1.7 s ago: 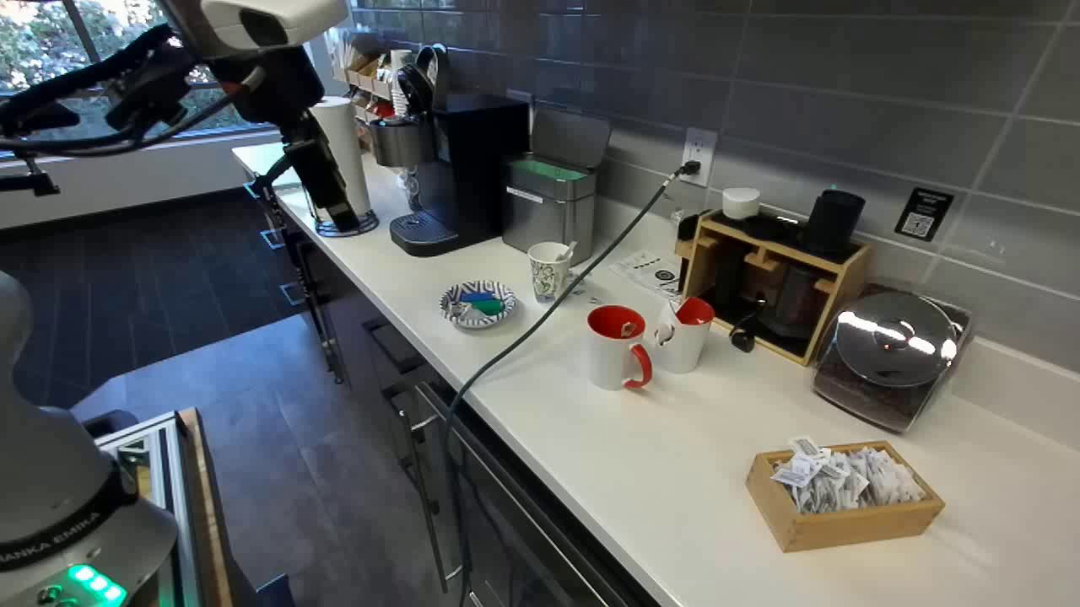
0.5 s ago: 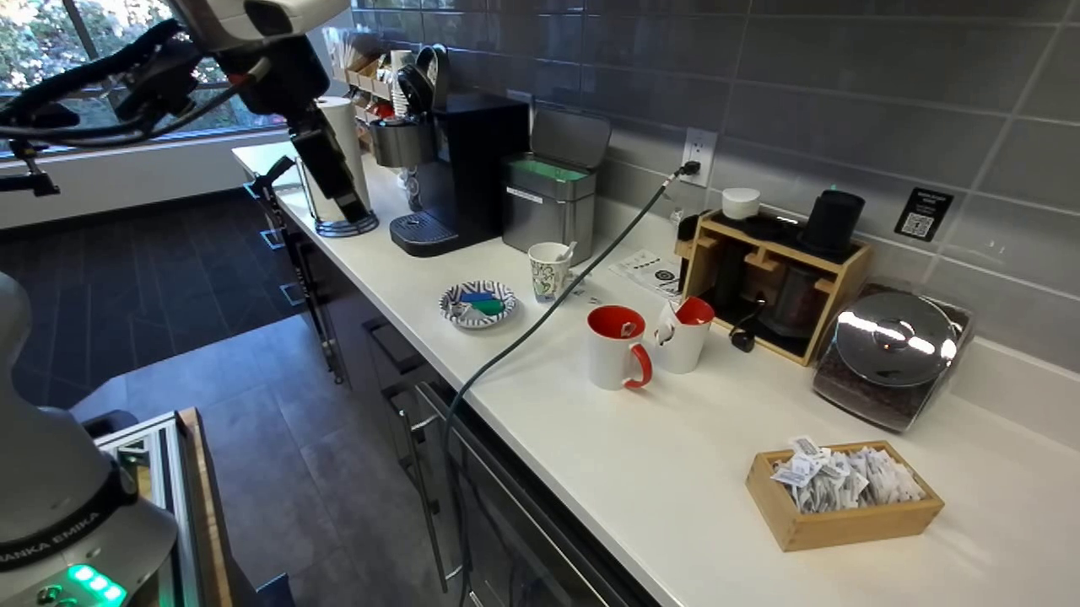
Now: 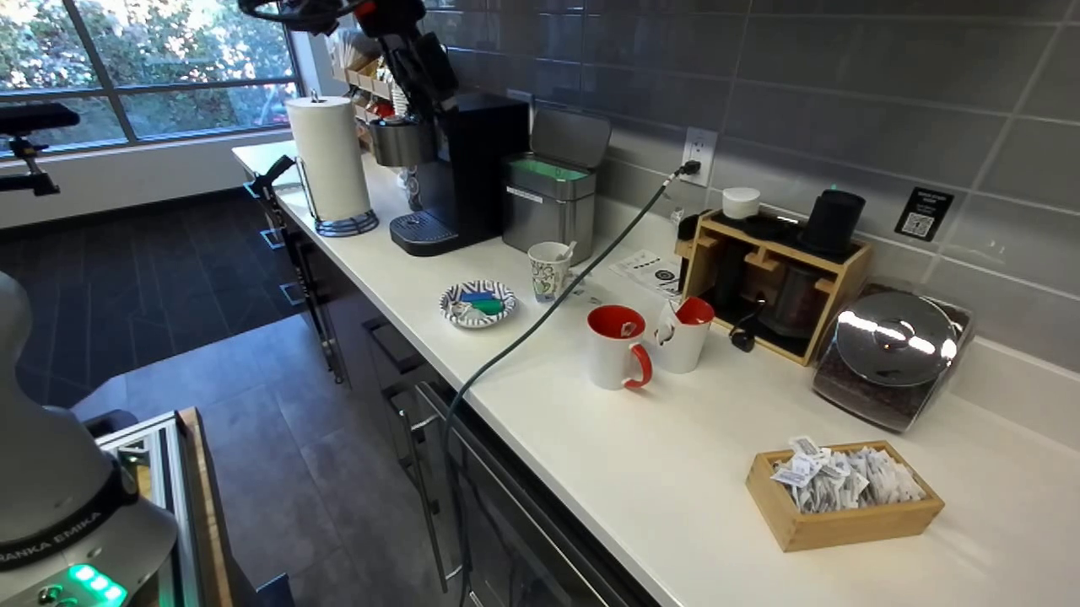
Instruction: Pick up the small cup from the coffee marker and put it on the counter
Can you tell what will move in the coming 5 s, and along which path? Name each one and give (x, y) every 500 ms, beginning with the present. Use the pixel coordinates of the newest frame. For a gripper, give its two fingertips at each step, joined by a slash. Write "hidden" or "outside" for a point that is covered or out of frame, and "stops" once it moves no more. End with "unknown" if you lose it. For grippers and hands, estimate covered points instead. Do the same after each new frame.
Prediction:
gripper: (457, 128)/(431, 120) (475, 72)/(438, 72) (479, 72)/(442, 72) (452, 83)/(421, 76) (420, 95)/(390, 85) (417, 91)/(385, 83) (370, 103)/(344, 91) (363, 104)/(341, 94) (386, 112)/(364, 105) (397, 102)/(371, 99) (407, 105)/(385, 100)

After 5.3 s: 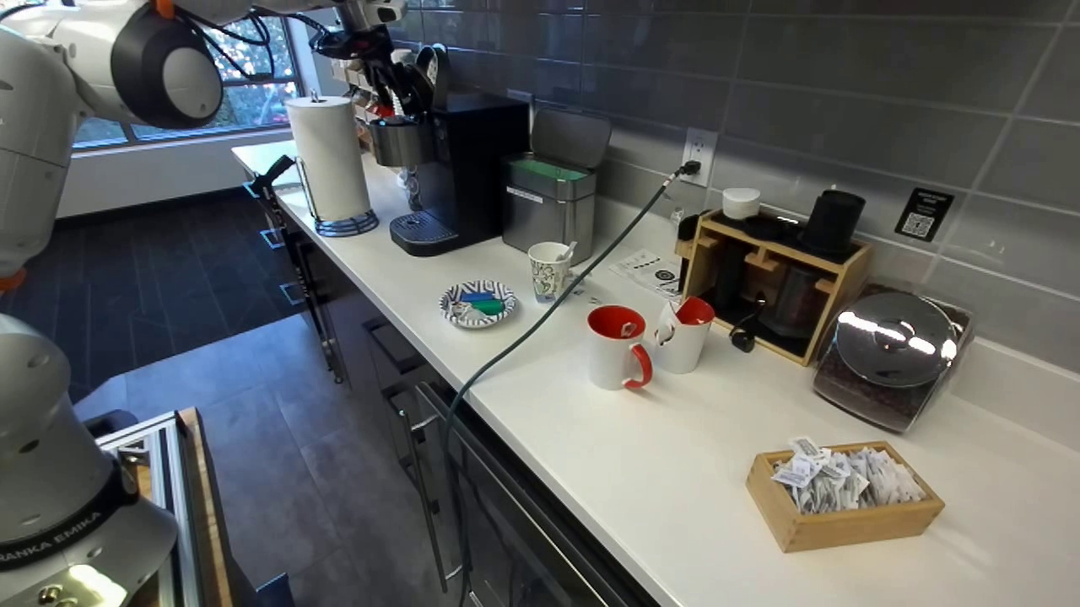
small white coffee pod cup: (398, 125) (398, 125) (398, 125) (398, 125) (398, 125) (398, 125) (398, 124) (393, 118) (362, 97) (311, 92) (290, 109)
gripper: (410, 113)/(391, 107) (384, 103)/(364, 99) (387, 103)/(368, 98) (399, 110)/(380, 107) (408, 118)/(390, 115) (410, 121)/(394, 118) (408, 118)/(397, 116) (407, 111)/(395, 109) (373, 86)/(361, 84) (320, 82)/(314, 77) (296, 102)/(298, 97)

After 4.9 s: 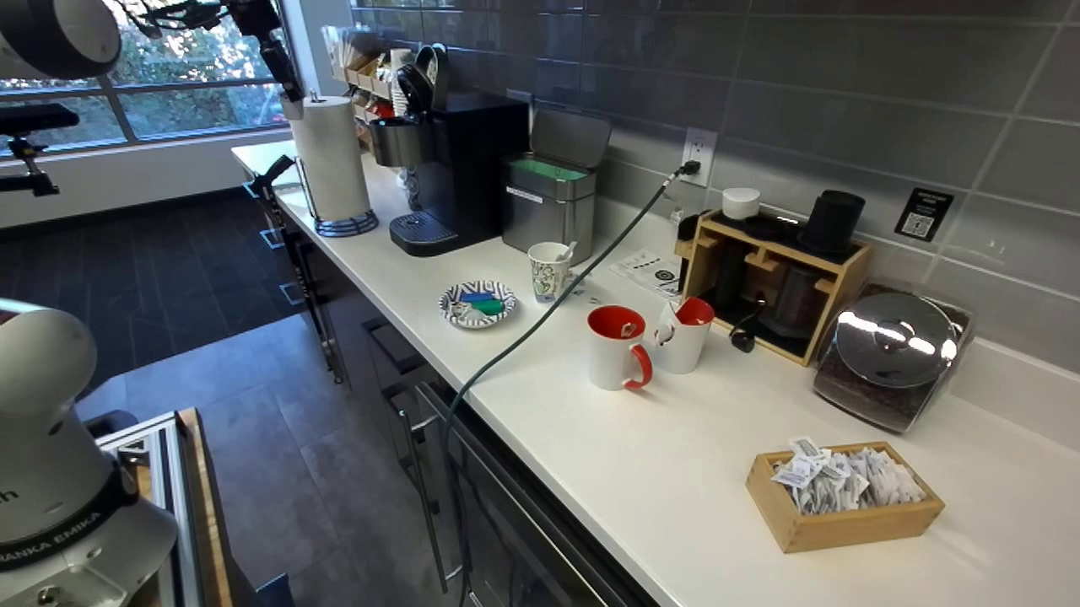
small white coffee pod cup: (292, 108) (281, 116) (280, 119) (275, 137) (255, 180) (255, 199) (277, 203) (378, 206) (485, 189) (508, 182) (510, 196)
gripper: (299, 99)/(300, 95) (286, 110)/(289, 103) (287, 111)/(290, 105) (286, 123)/(284, 116) (261, 181)/(266, 177) (263, 192)/(271, 187) (277, 193)/(283, 190) (390, 195)/(392, 200) (503, 170)/(494, 172) (516, 172)/(500, 170) (518, 183)/(502, 180)

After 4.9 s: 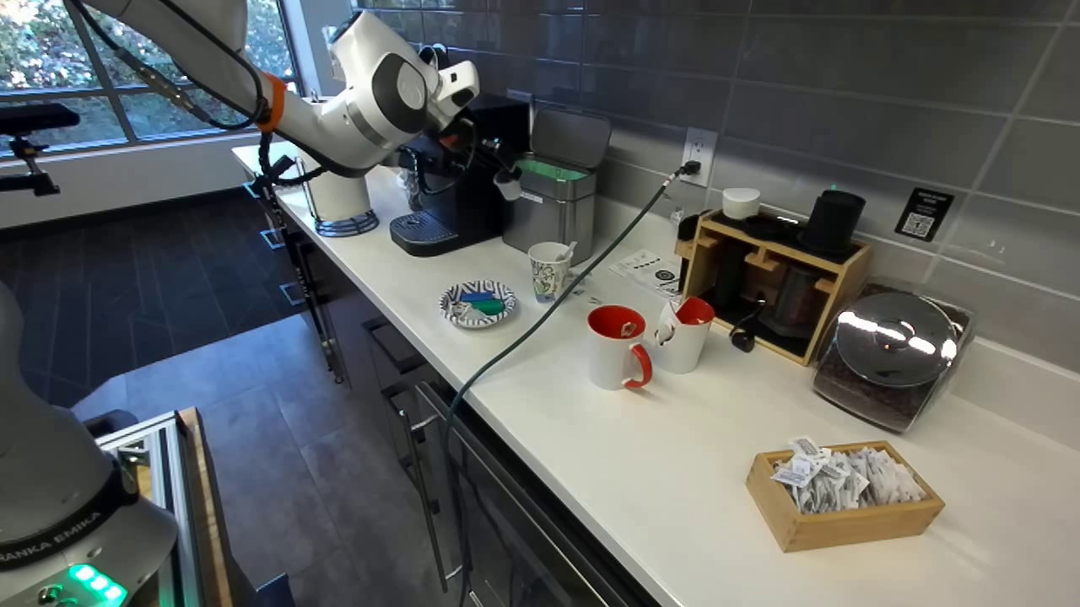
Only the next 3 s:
small white coffee pod cup: (510, 187) (511, 219) (505, 243) (502, 242) (499, 244) (499, 259) (499, 265)
gripper: (518, 176)/(501, 173) (521, 212)/(505, 208) (518, 237)/(502, 232) (513, 228)/(497, 225) (511, 236)/(499, 231) (511, 254)/(501, 248) (512, 255)/(496, 244)

